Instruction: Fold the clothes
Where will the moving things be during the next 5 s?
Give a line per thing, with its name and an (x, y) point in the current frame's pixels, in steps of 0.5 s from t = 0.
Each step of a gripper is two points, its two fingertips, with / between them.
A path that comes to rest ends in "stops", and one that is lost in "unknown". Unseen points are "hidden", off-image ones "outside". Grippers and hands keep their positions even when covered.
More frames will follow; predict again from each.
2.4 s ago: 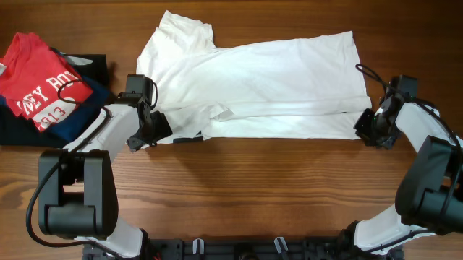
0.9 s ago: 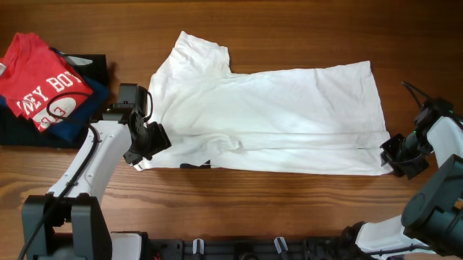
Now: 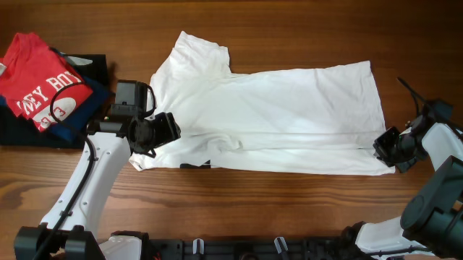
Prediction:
robot's left gripper: (156, 138)/(177, 129) (156, 136)/(178, 128) (151, 108)/(177, 100) (149, 49)/(175, 44) (155, 53)/(176, 52) (176, 59)/(177, 59) (176, 77)/(176, 77) (178, 87)/(178, 87) stops
robot's right gripper: (377, 155)/(378, 156) (381, 128)/(382, 131) (381, 99)/(391, 109) (355, 101)/(371, 110) (356, 104)/(372, 112) (358, 99)/(372, 107) (361, 74)/(384, 84) (358, 68)/(376, 77) (367, 67)/(369, 68) (361, 63)/(374, 70) (361, 69)/(361, 69)

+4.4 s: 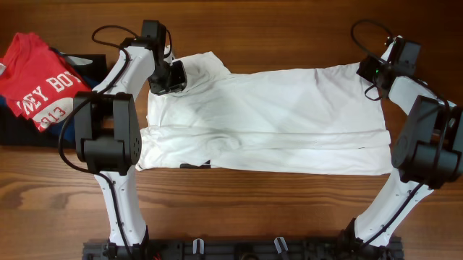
white T-shirt with black print: (263, 118) (263, 118) (263, 120) (265, 124) (265, 135) (265, 140) stops
robot's left gripper: (178, 86)/(178, 86) (178, 85)/(178, 85) (169, 78)/(169, 78) (152, 78)/(152, 78) (143, 102)/(143, 102) (146, 127)/(146, 127) (152, 155)/(152, 155) (142, 157)/(149, 154) (164, 118)/(176, 112) (192, 118)/(205, 112) (200, 122)/(202, 120)
robot's right gripper: (362, 64)/(375, 71) (360, 68)/(361, 68) (380, 75)/(380, 75) (395, 80)/(395, 80) (389, 108)/(389, 109) (397, 129)/(397, 129) (395, 139)/(395, 140) (384, 144)/(395, 152) stops

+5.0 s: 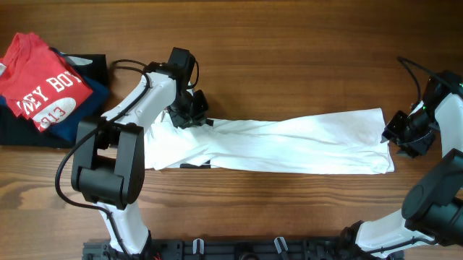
robot's left gripper: (200, 122)/(202, 120) (201, 124)/(201, 124) (224, 131)/(224, 131) (201, 128)/(215, 122) (199, 128)/(204, 126) (210, 126)/(210, 126) (228, 140)/(230, 140) (196, 140)/(205, 138) (163, 133)/(171, 130) (151, 126)/(159, 121) (148, 126)/(156, 121)
robot's right gripper: (383, 142)/(397, 152) (383, 142)/(397, 152) (383, 142)/(397, 152) (383, 142)/(397, 152) (383, 142)/(397, 152) (383, 142)/(397, 152) (383, 142)/(397, 152) (380, 139)/(400, 151) (363, 148)/(385, 158) (374, 136)/(399, 145) (367, 142)/(390, 149)

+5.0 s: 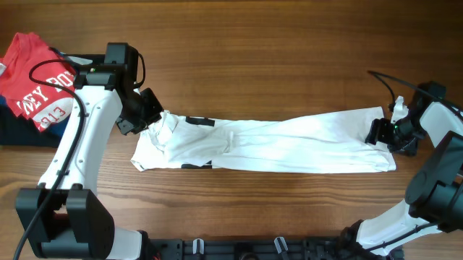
white T-shirt with black print: (267, 142) (267, 142) (300, 138) (275, 141) (272, 140) (273, 139) (273, 139) (273, 139) (253, 138) (231, 137) (216, 135)
robot's left gripper: (148, 126)/(156, 121) (144, 126)/(152, 120) (144, 124)/(152, 119) (145, 124)/(153, 119) (146, 122)/(154, 117) (146, 122)/(154, 117) (153, 130)/(177, 119) (180, 146)/(203, 141) (203, 147)/(204, 146) (144, 127)/(144, 127) (153, 114)/(154, 113)
robot's right gripper: (367, 142)/(390, 149) (374, 141)/(375, 142) (415, 121)/(416, 121) (348, 122)/(349, 122) (313, 128)/(321, 127) (303, 125)/(317, 124) (323, 116)/(338, 119) (352, 114)/(372, 121) (352, 115)/(372, 123) stops

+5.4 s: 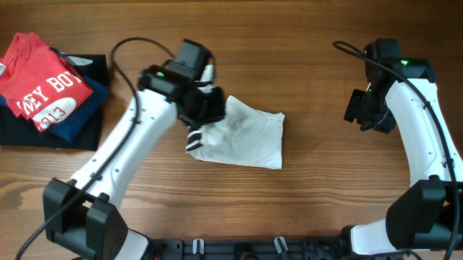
white T-shirt with black print: (236, 136) (241, 136) (244, 136) (245, 136) (245, 136) (245, 136) (245, 136) (246, 136) (247, 136) (247, 136) (242, 136)
robot's left gripper: (223, 116)/(224, 116) (258, 125)/(259, 125) (255, 118)/(268, 117) (190, 103)/(202, 99) (196, 138)/(208, 133) (198, 151)/(210, 147) (199, 152)/(212, 148) (199, 153)/(212, 148) (197, 165)/(205, 162) (198, 96)/(214, 93) (199, 125)/(208, 123)
robot's right gripper: (352, 120)/(373, 127) (352, 122)/(372, 128) (345, 121)/(365, 127) (275, 125)/(289, 122) (263, 144)/(278, 141) (276, 150)/(282, 149) (258, 147)/(274, 144) (276, 150)/(276, 150) (280, 146)/(292, 146) (276, 139)/(294, 141) (272, 166)/(289, 168)

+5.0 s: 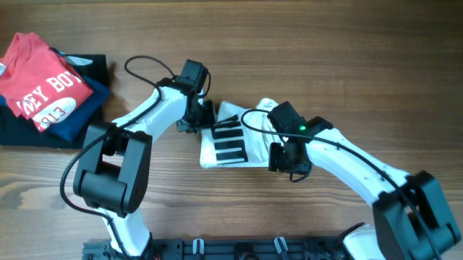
white T-shirt with black print: (242, 136) (231, 143) (229, 144) (228, 144) (227, 144) (226, 143) (223, 143) (221, 143) stops
robot's left gripper: (199, 125)/(208, 123) (190, 160)/(190, 160) (178, 154)/(191, 150) (197, 137)/(206, 135) (198, 143)/(207, 143) (195, 145)/(202, 144) (177, 133)/(186, 131) (191, 157)/(201, 156) (192, 154)/(207, 152) (180, 110)/(204, 111) (203, 116)/(221, 122)
robot's right gripper: (272, 166)/(289, 168) (275, 135)/(294, 138) (270, 144)/(287, 144) (247, 156)/(262, 156) (241, 160)/(242, 160) (257, 159)/(257, 159) (275, 151)/(276, 151) (281, 145)/(282, 145) (283, 147)/(284, 147) stops

